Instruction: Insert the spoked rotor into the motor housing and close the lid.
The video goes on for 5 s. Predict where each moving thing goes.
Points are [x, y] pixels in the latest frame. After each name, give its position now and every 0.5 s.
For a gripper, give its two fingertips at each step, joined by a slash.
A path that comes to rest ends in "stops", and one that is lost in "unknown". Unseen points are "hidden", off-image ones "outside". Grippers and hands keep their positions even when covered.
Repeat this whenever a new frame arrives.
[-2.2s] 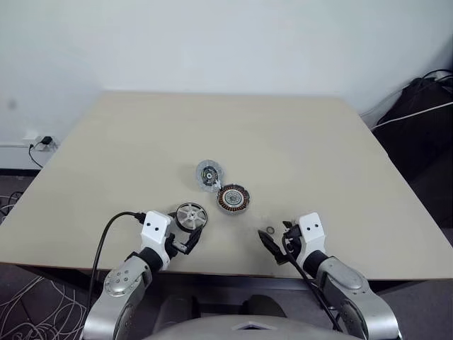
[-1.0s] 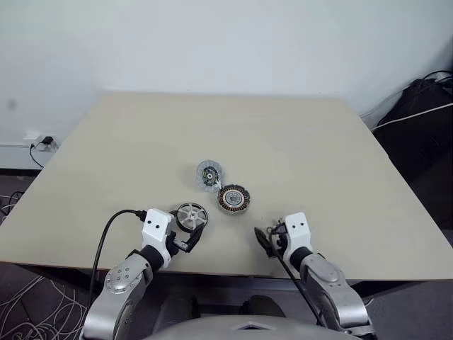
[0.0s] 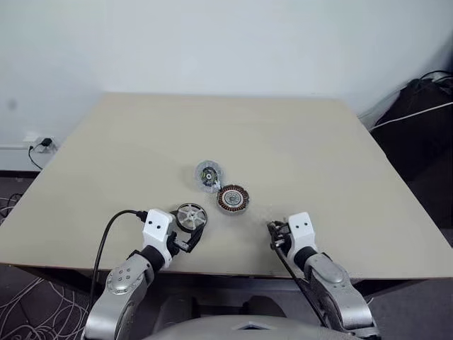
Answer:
small metal ring: [270, 227] [237, 198] [232, 197] [232, 197] [232, 197] hidden hidden [232, 197] stops
left gripper: [177, 211]/[205, 224] [178, 210]/[206, 222] [178, 210]/[206, 222] [179, 210]/[207, 222] [180, 210]/[207, 222] [180, 210]/[207, 222] [180, 210]/[208, 221] [180, 209]/[209, 220] [176, 217]/[200, 219] [171, 224]/[192, 218] [175, 221]/[187, 217]
right gripper: [268, 225]/[273, 223] [236, 198]/[241, 194] [230, 198]/[235, 194] [230, 198]/[235, 194] [227, 194]/[231, 191] [221, 189]/[225, 187] [224, 193]/[228, 190] [232, 199]/[236, 196] [235, 202]/[239, 199] [238, 205]/[242, 203] [239, 206]/[243, 204]

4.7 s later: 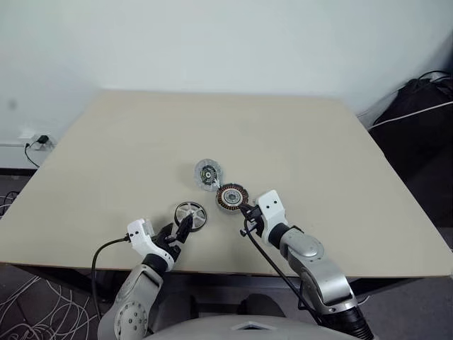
spoked rotor: [191, 217] [191, 217] [187, 208] [194, 192] [215, 185] [226, 186] [237, 187] [238, 189] [238, 192] [237, 196] [234, 198]
left gripper: [173, 223]/[192, 215] [177, 220]/[183, 218] [173, 210]/[176, 211] [179, 194]/[182, 196] [201, 185]/[204, 188] [213, 185]/[217, 187] [226, 184]/[229, 186] [225, 186]/[228, 189] [226, 187]/[229, 191] [226, 182]/[228, 185] [212, 182]/[224, 185]
right gripper: [239, 206]/[242, 203] [240, 206]/[243, 204] [240, 206]/[243, 204] [242, 208]/[245, 206] [247, 216]/[250, 214] [250, 217]/[252, 216] [252, 219]/[254, 217] [252, 218]/[255, 217] [252, 218]/[255, 217] [252, 217]/[255, 216] [249, 211]/[252, 210]

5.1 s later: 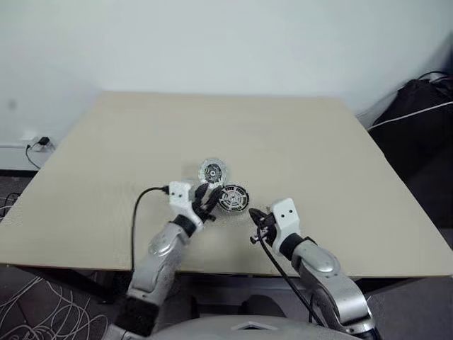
spoked rotor: [234, 198] [234, 198] [234, 198] [234, 198] [234, 198] [234, 198] [247, 212] [240, 215] [235, 215] [240, 217] [239, 217]
motor housing with copper coils: [234, 200] [234, 200] [234, 200] [234, 200] [234, 200] [234, 200] [246, 214] [240, 217] [235, 217] [239, 219] [239, 219]
round grey motor lid: [213, 173] [214, 174] [214, 174] [214, 174] [214, 174] [219, 171] [232, 183] [235, 184] [236, 183] [242, 183] [242, 183]
left gripper: [208, 183]/[223, 186] [200, 205]/[202, 207] [209, 213]/[212, 215] [214, 212]/[216, 214] [214, 212]/[217, 215] [218, 210]/[220, 212] [220, 211]/[222, 214] [220, 213]/[222, 214] [220, 214]/[223, 216] [219, 215]/[221, 217] [223, 211]/[225, 213]
right gripper: [248, 210]/[251, 208] [234, 193]/[237, 191] [232, 197]/[235, 195] [231, 217]/[239, 195] [237, 217]/[240, 195] [236, 212]/[239, 189] [245, 225]/[249, 203] [233, 225]/[244, 205] [222, 217]/[235, 202] [219, 207]/[236, 198] [234, 205]/[242, 202]

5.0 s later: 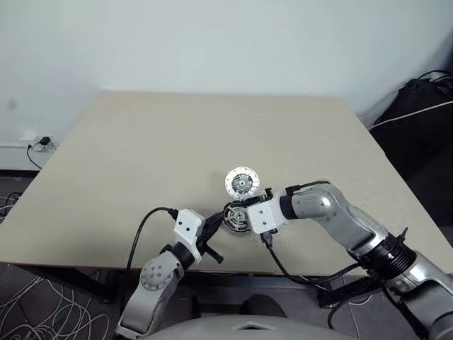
spoked rotor: [239, 217] [239, 216] [242, 214] [245, 211] [246, 229] [239, 220] [235, 212] stops
motor housing with copper coils: [239, 219] [239, 219] [241, 216] [243, 214] [244, 232] [237, 222] [235, 214] stops
round grey motor lid: [242, 183] [243, 183] [252, 184] [261, 186] [264, 213] [272, 212] [272, 206] [270, 210] [273, 210] [272, 210] [256, 208]
left gripper: [223, 211]/[225, 213] [219, 215]/[221, 217] [216, 218]/[219, 220] [214, 222]/[216, 224] [216, 222]/[218, 224] [216, 222]/[219, 224] [216, 220]/[218, 222] [217, 220]/[219, 222] [211, 227]/[213, 229] [213, 224]/[215, 226] [210, 226]/[213, 229]
right gripper: [234, 205]/[242, 202] [253, 220]/[256, 215] [253, 221]/[257, 214] [252, 223]/[257, 214] [253, 239]/[256, 225] [240, 233]/[243, 215] [231, 221]/[234, 207] [222, 215]/[227, 206] [231, 183]/[234, 171] [287, 220]/[291, 211] [262, 212]/[266, 206]

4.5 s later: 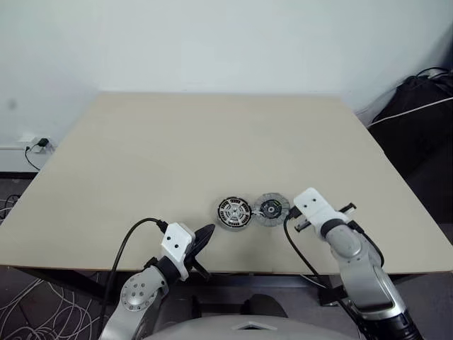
round grey motor lid: [272, 210] [256, 208] [241, 206] [234, 210] stops
left gripper: [213, 224]/[215, 226] [210, 226]/[213, 229] [208, 229]/[211, 231] [208, 227]/[210, 229] [211, 222]/[213, 224] [211, 218]/[214, 220] [212, 217]/[214, 220] [209, 222]/[212, 224] [206, 225]/[209, 227] [202, 227]/[204, 229] [199, 226]/[201, 228]
right gripper: [287, 220]/[291, 211] [262, 212]/[266, 206] [237, 205]/[240, 201] [227, 206]/[233, 199] [223, 206]/[236, 192] [222, 215]/[237, 195] [226, 217]/[240, 200] stops

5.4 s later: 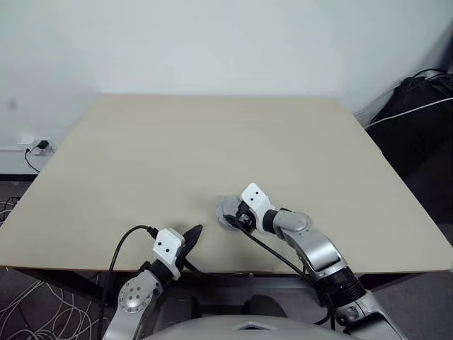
left gripper: [200, 225]/[202, 227] [200, 213]/[202, 215] [200, 201]/[202, 203] [204, 190]/[207, 192] [219, 195]/[220, 197] [225, 201]/[225, 204] [227, 202]/[227, 205] [228, 203]/[228, 205] [226, 203]/[226, 205] [224, 202]/[224, 205] [221, 202]/[221, 205]
right gripper: [223, 215]/[239, 198] [224, 216]/[240, 199] [226, 216]/[241, 199] [226, 216]/[241, 199] [225, 216]/[240, 199] [225, 216]/[241, 200] [234, 214]/[255, 201] [241, 215]/[262, 208] [237, 213]/[247, 209] [234, 212]/[237, 210] [231, 209]/[235, 207]

